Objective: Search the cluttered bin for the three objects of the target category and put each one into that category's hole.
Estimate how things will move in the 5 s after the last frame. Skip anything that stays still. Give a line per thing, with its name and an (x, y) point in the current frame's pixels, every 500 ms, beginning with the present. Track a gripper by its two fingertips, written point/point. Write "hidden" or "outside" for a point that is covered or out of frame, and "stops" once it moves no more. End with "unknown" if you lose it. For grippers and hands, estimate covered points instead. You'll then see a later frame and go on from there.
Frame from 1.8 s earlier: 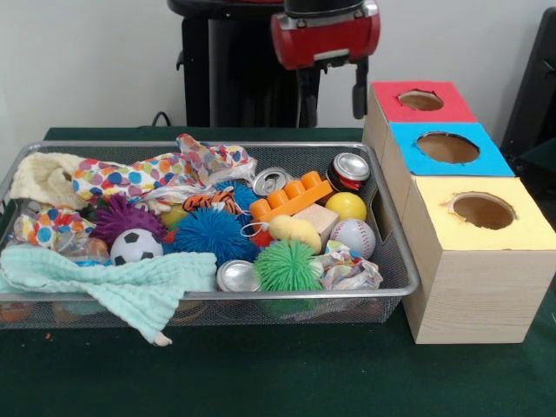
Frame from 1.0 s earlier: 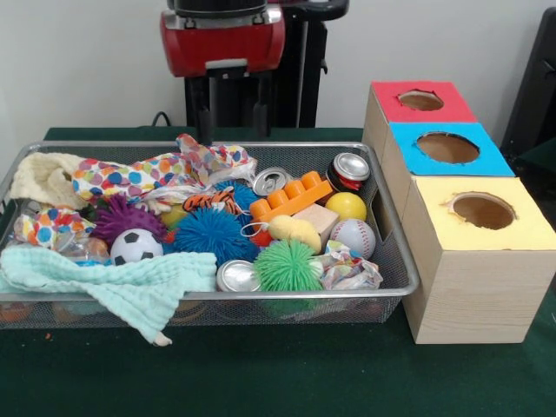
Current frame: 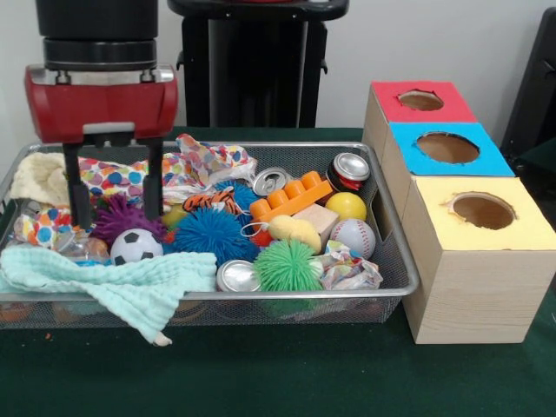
gripper: (142, 218)/(90, 225) (97, 250)/(43, 258) (100, 265)/(52, 274) (107, 255)/(63, 264) (101, 248)/(58, 255) (110, 243)/(69, 250) (100, 244)/(58, 250) (79, 249)/(36, 253) (65, 243)/(23, 247) (74, 244)/(33, 247) (99, 243)/(59, 248)

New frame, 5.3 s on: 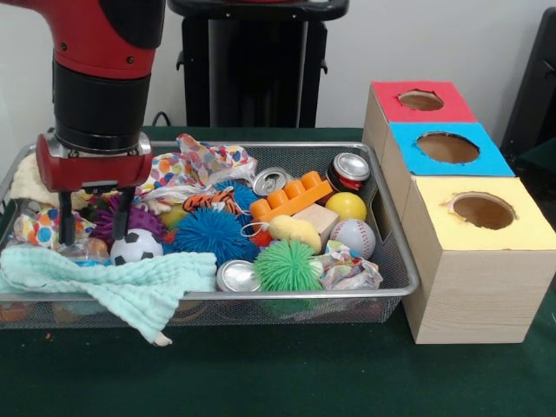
gripper: (107, 241)/(69, 247) (111, 242)/(74, 247) (112, 244)/(76, 250) (109, 254)/(74, 259) (111, 260)/(77, 266) (113, 262)/(80, 268) (95, 259)/(62, 264) (91, 260)/(60, 265) (91, 258)/(60, 264) (94, 252)/(64, 257) (92, 245)/(63, 250)

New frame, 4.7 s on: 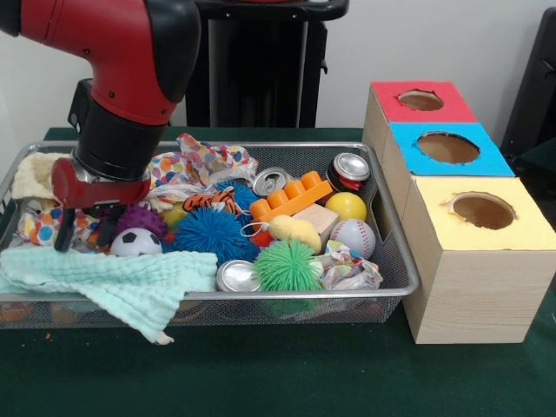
gripper: (93, 247)/(64, 252) (89, 244)/(60, 249) (88, 247)/(58, 252) (84, 250)/(52, 253) (66, 251)/(66, 251) (69, 252)/(69, 252) (81, 244)/(52, 246) (97, 221)/(64, 223) (117, 184)/(84, 186) (116, 183)/(82, 184) (136, 209)/(102, 210)

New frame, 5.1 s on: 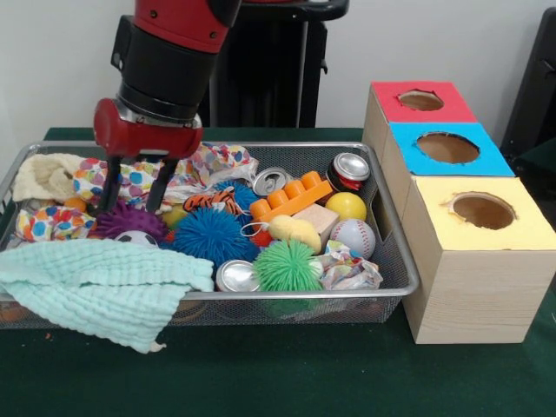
mint green cloth: (105, 286) (105, 286) (105, 286) (105, 286) (105, 286) (105, 286) (102, 286) (93, 286) (84, 285) (86, 281) (106, 261)
gripper: (140, 211)/(107, 212) (162, 214)/(132, 216) (157, 223)/(127, 225) (144, 243)/(115, 246) (138, 250)/(109, 253) (141, 258)/(113, 262) (148, 280)/(122, 285) (127, 288)/(98, 293) (116, 300)/(96, 304) (106, 303)/(106, 303) (128, 260)/(128, 260)

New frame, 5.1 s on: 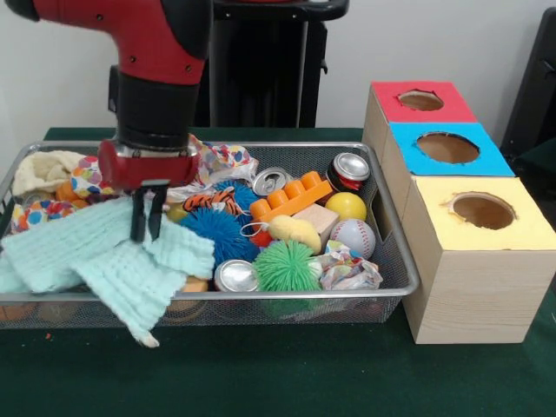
mint green cloth: (110, 257) (165, 231) (233, 199) (255, 177) (249, 184) (246, 192) stops
small soccer ball: (130, 255) (137, 250) (146, 244) (144, 246) (132, 255) (122, 263) stops
crumpled polka-dot wrapper: (44, 227) (43, 232) (41, 238) stops
gripper: (143, 241)/(143, 241) (221, 195)/(221, 195) (281, 165)/(281, 165) (298, 149)/(298, 149) (298, 140)/(274, 143) (264, 125)/(236, 126) (229, 110)/(198, 109) (190, 126)/(155, 125) (168, 153)/(132, 153) (161, 188)/(126, 189) (154, 213)/(118, 217)

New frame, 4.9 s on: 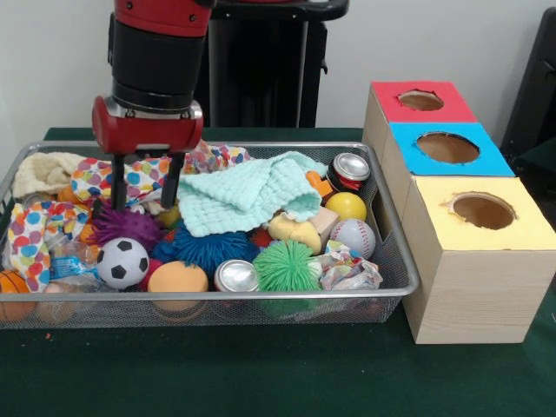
gripper: (158, 207)/(122, 210) (139, 236)/(101, 241) (124, 258)/(87, 266) (120, 263)/(86, 273) (117, 265)/(85, 275) (116, 266)/(84, 277) (84, 261)/(50, 271) (56, 258)/(20, 268) (74, 263)/(41, 274) (97, 259)/(67, 271) (94, 253)/(65, 265)

